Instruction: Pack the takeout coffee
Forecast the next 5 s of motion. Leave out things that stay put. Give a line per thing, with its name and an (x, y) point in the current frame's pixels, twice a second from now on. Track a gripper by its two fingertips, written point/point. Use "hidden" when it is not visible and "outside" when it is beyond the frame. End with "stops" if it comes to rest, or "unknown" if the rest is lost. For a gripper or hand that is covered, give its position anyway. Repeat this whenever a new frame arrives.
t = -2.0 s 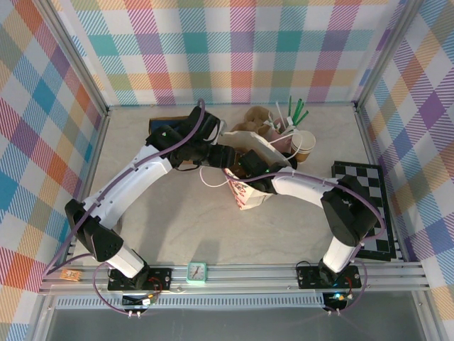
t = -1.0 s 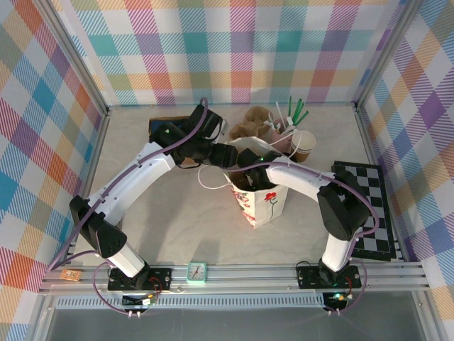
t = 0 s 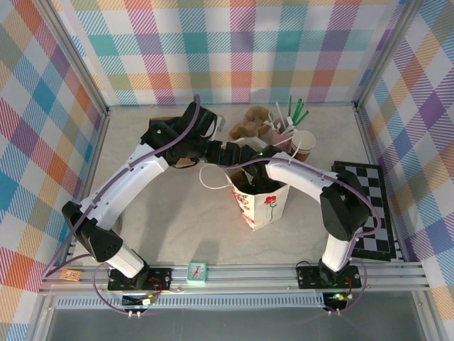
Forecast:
robot's left gripper: (208, 152)/(235, 156) (205, 149)/(232, 153) (204, 147)/(231, 151) (203, 146)/(230, 150) (201, 147)/(229, 151) (201, 146)/(229, 150) (201, 145)/(228, 149) (199, 144)/(227, 148) (198, 140)/(226, 143) (201, 127)/(228, 130) (195, 114)/(221, 115)
robot's right gripper: (247, 207)/(270, 198) (246, 204)/(270, 195) (246, 204)/(270, 194) (245, 201)/(269, 191) (244, 198)/(268, 187) (245, 194)/(270, 183) (246, 191)/(272, 180) (247, 189)/(273, 177) (247, 187)/(273, 174) (243, 186)/(269, 173) (242, 182)/(268, 168)

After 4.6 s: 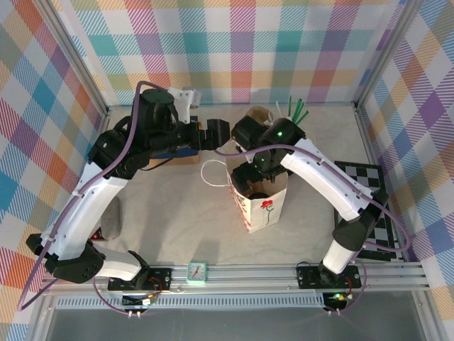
flower-print paper bag: (255, 183) (255, 183) (255, 183) (255, 183) (255, 183) (255, 183) (254, 184) (222, 178) (214, 176) (206, 179) (203, 180)
brown pulp cup carrier: (251, 189) (251, 189) (251, 189) (251, 189) (251, 189) (251, 189) (251, 189) (223, 187) (215, 187) (209, 186) (206, 186)
coffee cup with black lid: (259, 201) (259, 201) (259, 201) (259, 201) (259, 201) (259, 201) (259, 201) hidden (219, 194) (216, 196) (215, 197)
robot's left gripper: (202, 126)/(229, 128) (191, 112)/(216, 113) (169, 113)/(196, 112) (167, 132)/(195, 129) (163, 149)/(189, 144) (192, 167)/(214, 164) (219, 169)/(220, 169) (207, 147)/(208, 147) (199, 147)/(211, 144) (188, 150)/(204, 146) (175, 156)/(193, 152)
robot's right gripper: (243, 186)/(269, 172) (241, 182)/(267, 168) (244, 169)/(271, 154) (263, 146)/(293, 135) (280, 128)/(311, 124) (283, 131)/(309, 131) (284, 134)/(306, 134) (285, 134)/(306, 134) (283, 135)/(306, 135) (276, 139)/(296, 139) (249, 150)/(267, 147)

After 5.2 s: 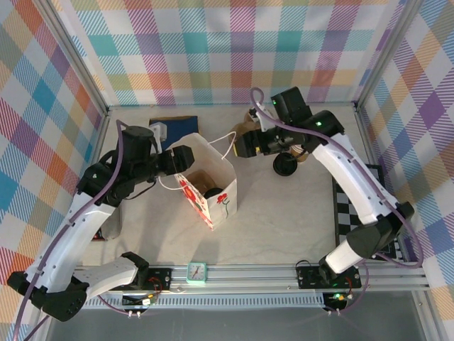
flower-print paper bag: (203, 180) (202, 181) (208, 180) (224, 182) (235, 183) stops
brown pulp cup carrier: (206, 186) (206, 186) (210, 185) (225, 188) (234, 189) stops
coffee cup with black lid: (215, 197) (215, 197) (217, 197) (231, 200) (238, 202) stops
robot's left gripper: (172, 159)/(190, 154) (167, 164)/(185, 160) (174, 161)/(185, 158) (185, 152)/(195, 150) (197, 145)/(209, 142) (184, 134)/(204, 130) (165, 156)/(185, 152) (164, 175)/(184, 170) stops
robot's right gripper: (237, 150)/(252, 148) (228, 146)/(234, 145) (242, 149)/(242, 149) (254, 155)/(254, 155) (269, 159)/(273, 159) (262, 149)/(288, 146) (291, 120)/(316, 124) (312, 105)/(325, 111) (303, 91)/(313, 95) (298, 97)/(307, 101) (292, 98)/(299, 100)

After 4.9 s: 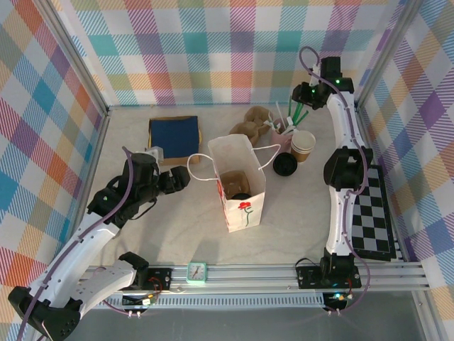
robot's right gripper: (294, 97)/(301, 100) (294, 99)/(296, 100) (297, 99)/(299, 99) (298, 101)/(304, 102) (296, 101)/(302, 102) (293, 106)/(299, 107) (294, 107)/(295, 107) (296, 108)/(297, 109) (302, 98)/(303, 98) (310, 75)/(311, 75) (306, 82)/(307, 82)

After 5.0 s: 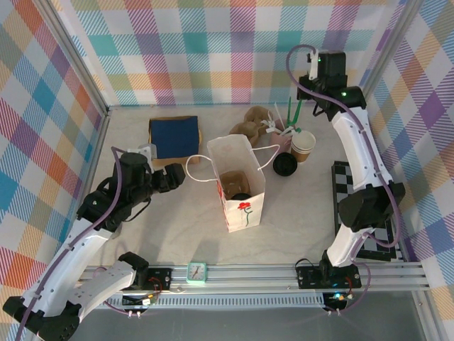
green straw: (297, 114) (292, 124) (291, 127) (291, 126) (292, 124) hidden hidden hidden hidden hidden hidden
robot's right gripper: (306, 83)/(307, 83) (296, 104)/(297, 104) (291, 114)/(296, 114) (289, 111)/(302, 111) (287, 117)/(299, 117) (284, 130)/(294, 130) (284, 128)/(290, 128) (284, 126)/(286, 125) (286, 122)/(289, 121) (286, 124)/(289, 124) (295, 117)/(298, 117)

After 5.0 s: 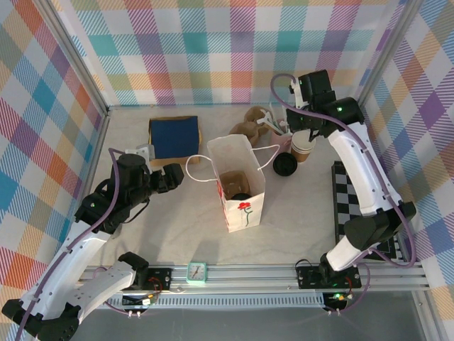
white wrapped straw: hidden hidden hidden hidden hidden (283, 132) (271, 135) (268, 141) stops
robot's right gripper: (295, 117)/(298, 117) (292, 120)/(294, 120) (284, 125)/(292, 123) (292, 116)/(304, 113) (307, 123)/(318, 125) (302, 126)/(308, 128) (306, 122)/(306, 123) (311, 113)/(312, 113) (311, 113)/(311, 113) (304, 115)/(307, 116) (299, 121)/(315, 123)

